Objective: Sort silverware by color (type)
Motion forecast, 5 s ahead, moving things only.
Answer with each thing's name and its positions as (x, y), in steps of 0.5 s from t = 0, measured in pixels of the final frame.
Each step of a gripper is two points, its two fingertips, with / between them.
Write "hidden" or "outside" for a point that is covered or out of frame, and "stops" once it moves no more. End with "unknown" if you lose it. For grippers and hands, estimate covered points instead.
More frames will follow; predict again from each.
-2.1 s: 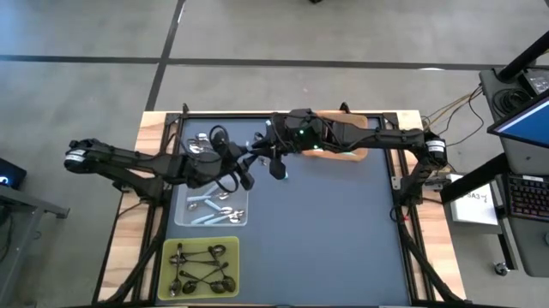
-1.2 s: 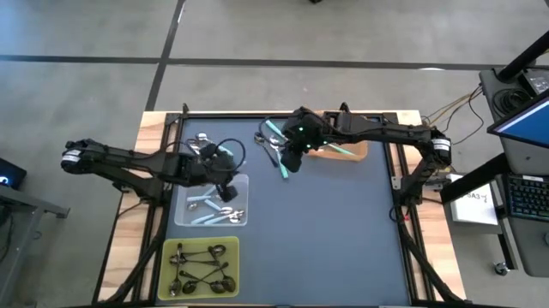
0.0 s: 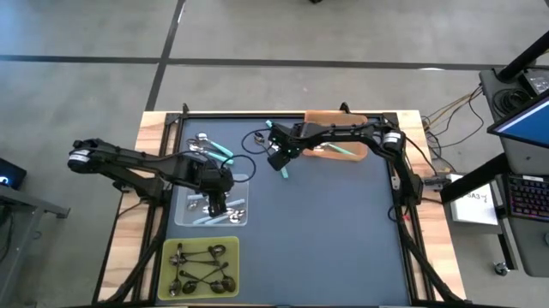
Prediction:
teal handled spoon: (280, 158) (280, 158) (280, 158) (281, 159) (286, 154) (306, 137) (326, 131) (332, 136) (333, 136) (333, 135) (337, 135)
robot's right gripper: (283, 157)/(287, 154) (278, 160)/(282, 157) (278, 158)/(282, 155) (280, 167)/(283, 164) (279, 163)/(281, 162) (303, 139)/(304, 137) (330, 131)/(332, 130) (334, 138)/(337, 133) (289, 130)/(294, 126) (285, 138)/(288, 135) (303, 133)/(305, 132)

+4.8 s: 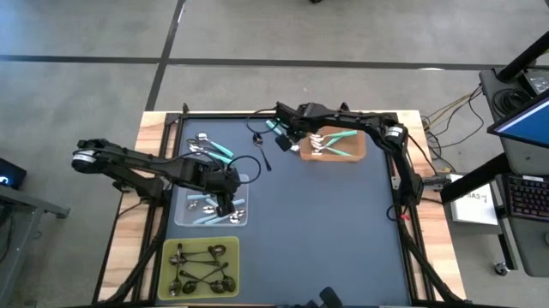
teal handled spoon: (334, 135) (344, 136) (349, 136) stops
teal handled spoon: (282, 136) (282, 136) (282, 136) (282, 136) (282, 136) (281, 137) (287, 133) (308, 125) (341, 132) (343, 139) (344, 139)
orange tray: (333, 138) (345, 138) (350, 139) stops
robot's left gripper: (232, 188)/(234, 195) (233, 188)/(234, 195) (233, 188)/(234, 195) (233, 189)/(234, 196) (233, 189)/(235, 195) (233, 189)/(234, 195) (231, 188)/(233, 195) (230, 190)/(232, 197) (228, 191)/(230, 198) (230, 188)/(232, 195) (225, 176)/(227, 183)
robot's right gripper: (295, 134)/(296, 133) (314, 134)/(316, 133) (289, 137)/(290, 135) (281, 137)/(284, 135) (283, 142)/(287, 139) (285, 144)/(286, 143) (286, 136)/(286, 135) (316, 127)/(316, 126) (350, 134)/(351, 134) (343, 139)/(345, 137) (342, 137)/(344, 136)

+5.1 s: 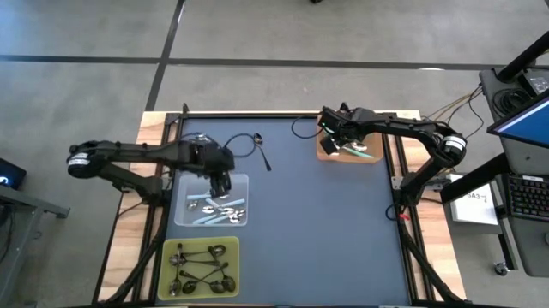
light blue handled spoon: (224, 205) (224, 205) (224, 205) (222, 195) (221, 187) stops
teal handled spoon: hidden hidden (212, 155) (211, 156) (211, 157) (225, 148) (241, 137) (252, 126) (265, 117) (272, 120) (282, 121)
robot's left gripper: (224, 171)/(226, 177) (220, 154)/(220, 160) (215, 156)/(215, 161) (219, 154)/(218, 159) (216, 157)/(216, 158) (225, 151)/(225, 152) (248, 130)/(248, 131) (260, 113)/(261, 113) (267, 115)/(267, 115) (274, 117)/(274, 118) (283, 117)/(284, 117)
robot's right gripper: (341, 137)/(344, 136) (338, 135)/(341, 134) (334, 133)/(337, 131) (334, 133)/(337, 131) (334, 133)/(337, 131) (329, 133)/(332, 131) (290, 123)/(293, 121) (280, 110)/(282, 110) (275, 110)/(277, 109) stops

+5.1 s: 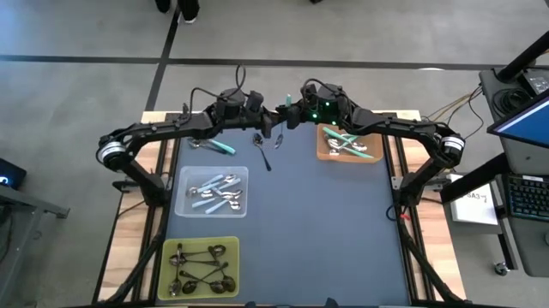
teal handled spoon: (284, 121) (283, 119) (301, 115) (326, 125) (340, 133) stops
robot's left gripper: (285, 116)/(286, 117) (284, 113)/(285, 114) (277, 115)/(281, 122) (268, 117)/(272, 123) (252, 128)/(256, 135) (234, 148)/(233, 156) (232, 149)/(231, 156) (233, 151)/(232, 154) (241, 146)/(241, 146) (224, 148)/(224, 150) (220, 147)/(220, 154)
robot's right gripper: (276, 108)/(279, 106) (278, 106)/(279, 105) (292, 105)/(293, 105) (324, 108)/(325, 108) (348, 119)/(350, 117) (347, 120)/(353, 112) (344, 115)/(349, 108) (344, 115)/(349, 107) (341, 111)/(346, 103) stops

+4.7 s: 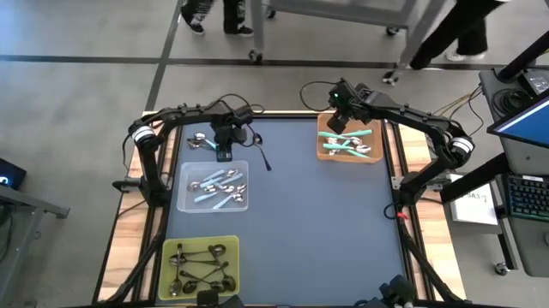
teal handled spoon: (211, 145) (210, 146) (213, 146) (217, 145) (219, 144) (219, 144) (220, 144) (220, 146) (226, 144) (253, 127) (276, 113)
robot's left gripper: (223, 147)/(223, 151) (218, 149)/(218, 156) (222, 146)/(222, 152) (224, 147)/(224, 149) (238, 136)/(238, 136) (233, 144)/(234, 145) (228, 142)/(230, 148) (228, 144)/(229, 146) (230, 141)/(231, 143) (250, 131)/(252, 133) (281, 107)/(282, 109)
robot's right gripper: (341, 111)/(347, 104) (341, 111)/(347, 104) (341, 111)/(347, 104) (341, 111)/(347, 104) (340, 111)/(347, 105) (340, 112)/(347, 105) (340, 112)/(347, 105) (340, 112)/(347, 105) (340, 112)/(347, 105) (331, 116)/(339, 111) (302, 122)/(308, 119)

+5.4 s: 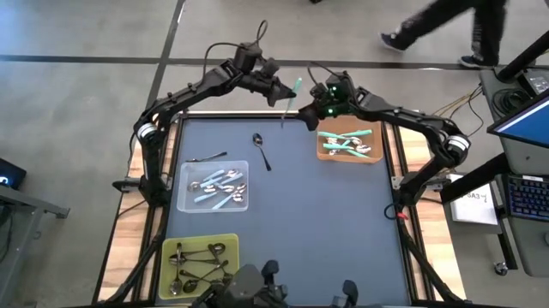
teal handled spoon: (291, 101) (295, 86) (299, 87) (303, 89) (312, 94) (345, 118) (350, 131) (353, 141) stops
clear plastic tray: (213, 187) (213, 187) (213, 187) (213, 187) (213, 187) (213, 187) (213, 187) (214, 186) (219, 186) (224, 185) (229, 182)
robot's left gripper: (295, 94)/(295, 95) (298, 77)/(299, 78) (302, 78)/(303, 79) (305, 80)/(306, 81) (304, 80)/(310, 84) (291, 100)/(297, 105) (266, 128)/(269, 135) (231, 144)/(234, 152) (215, 154)/(218, 162) stops
robot's right gripper: (294, 116)/(298, 112) (296, 94)/(300, 90) (298, 88)/(303, 84) (299, 86)/(302, 84) (304, 84)/(305, 83) (344, 121)/(344, 120) (348, 140)/(349, 138) (348, 136)/(352, 130) (342, 129)/(347, 123) (339, 125)/(344, 119) (339, 125)/(344, 119)

